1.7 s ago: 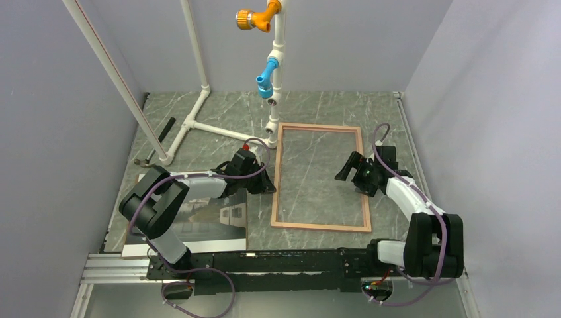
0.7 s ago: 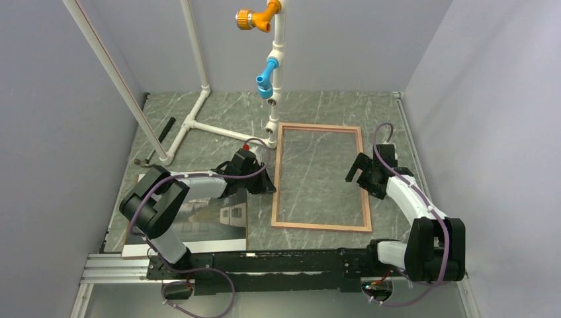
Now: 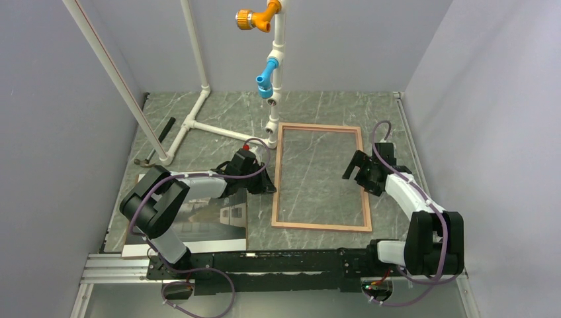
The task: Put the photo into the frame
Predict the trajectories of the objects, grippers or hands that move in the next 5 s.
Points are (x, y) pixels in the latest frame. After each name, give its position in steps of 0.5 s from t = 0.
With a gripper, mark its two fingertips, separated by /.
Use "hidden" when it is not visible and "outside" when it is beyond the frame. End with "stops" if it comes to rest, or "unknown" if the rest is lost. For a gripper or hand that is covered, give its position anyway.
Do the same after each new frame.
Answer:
robot's right gripper: (344, 176)/(365, 189) (347, 178)/(369, 189) (343, 176)/(365, 188) (342, 176)/(363, 186) (341, 170)/(361, 181) (341, 166)/(360, 176) (339, 168)/(352, 182) (353, 175)/(371, 190) (355, 182)/(368, 192) (366, 182)/(366, 182) (369, 184)/(369, 184)

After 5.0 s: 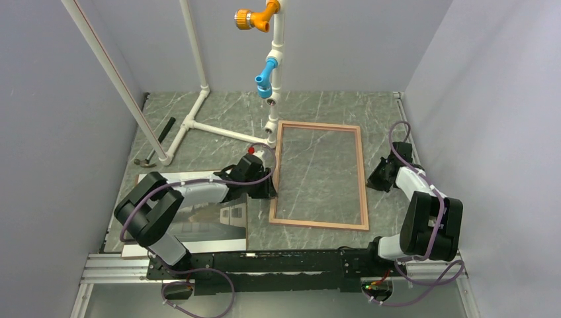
robot's left gripper: (270, 194)/(277, 194) (284, 181)/(301, 183) (278, 188)/(299, 190) (277, 188)/(299, 192) (281, 189)/(303, 192) (290, 190)/(310, 193) (291, 190)/(311, 193) (292, 190)/(312, 193) (288, 193)/(307, 196) (288, 193)/(307, 195) (281, 187)/(300, 190)
robot's right gripper: (369, 184)/(369, 185) (364, 179)/(377, 190) (361, 177)/(376, 190) (356, 178)/(372, 192) (353, 176)/(368, 191) (359, 174)/(370, 188) (359, 168)/(365, 177) (357, 170)/(362, 177) (358, 168)/(365, 177) (360, 174)/(362, 177) (362, 172)/(362, 172)

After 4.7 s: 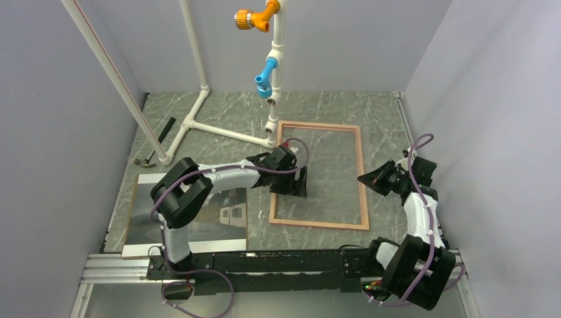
clear plastic sheet: (319, 173) (319, 171) (319, 169) (317, 164) stops
robot's left gripper: (286, 193)/(306, 196) (264, 179)/(281, 178) (260, 189)/(269, 188) (267, 190)/(274, 189) (271, 190)/(276, 189) (267, 191)/(277, 189) (270, 189)/(273, 188) stops
robot's right gripper: (360, 177)/(360, 178) (368, 159)/(368, 159) (359, 156)/(359, 156) (346, 152)/(346, 152) (341, 150)/(342, 150) (342, 146)/(342, 146) (342, 145)/(342, 145) (338, 144)/(338, 144) (337, 151)/(338, 151) (338, 150)/(338, 151) (338, 155)/(338, 155)

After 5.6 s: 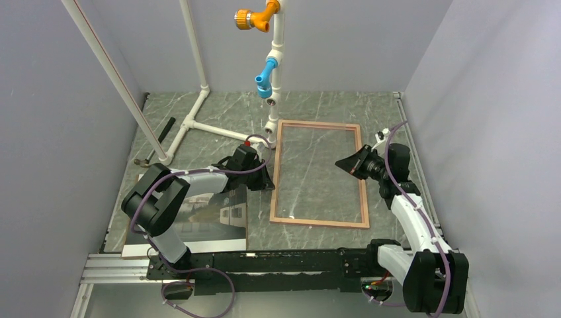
robot's right gripper: (336, 162)/(336, 162) (332, 157)/(332, 157) (335, 162)/(335, 162) (341, 161)/(341, 161) (343, 172)/(343, 172) (345, 179)/(345, 179) (340, 179)/(345, 182) (337, 180)/(347, 184) (335, 178)/(348, 184) (333, 175)/(346, 178) (333, 176)/(351, 181)

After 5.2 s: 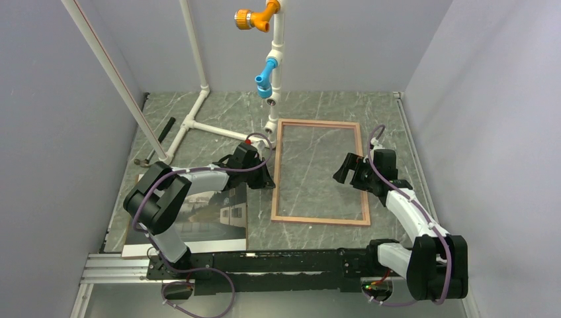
robot's left gripper: (274, 186)/(274, 186) (274, 186)/(274, 186) (273, 186)/(274, 186) (273, 186)/(275, 186) (273, 186)/(275, 186) (274, 186)/(275, 186) (274, 186)/(275, 186) (268, 193)/(282, 193) (283, 175)/(303, 177) (277, 184)/(300, 186) (278, 185)/(300, 190)
robot's right gripper: (335, 176)/(355, 182) (342, 179)/(363, 188) (343, 178)/(364, 186) (344, 175)/(366, 184) (340, 168)/(361, 177) (343, 165)/(362, 176) (342, 163)/(356, 175) (354, 166)/(371, 180) (358, 171)/(374, 186) (353, 169)/(368, 184) (350, 172)/(365, 186)

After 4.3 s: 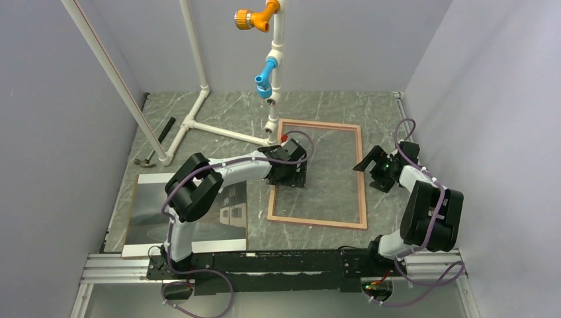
robot's left gripper: (279, 184)/(301, 185) (277, 183)/(300, 187) (284, 187)/(305, 191) (298, 189)/(318, 193) (275, 182)/(298, 187) (273, 183)/(296, 188) (274, 184)/(297, 189) (275, 187)/(298, 192) (281, 189)/(303, 193) (283, 189)/(304, 192) (287, 189)/(308, 192)
robot's right gripper: (355, 168)/(370, 183) (351, 171)/(366, 186) (349, 173)/(362, 186) (352, 175)/(361, 185) (352, 176)/(361, 186) (350, 177)/(360, 188) (350, 177)/(360, 188) (350, 177)/(360, 188) (350, 177)/(359, 187) (354, 171)/(359, 178) (353, 172)/(354, 173)

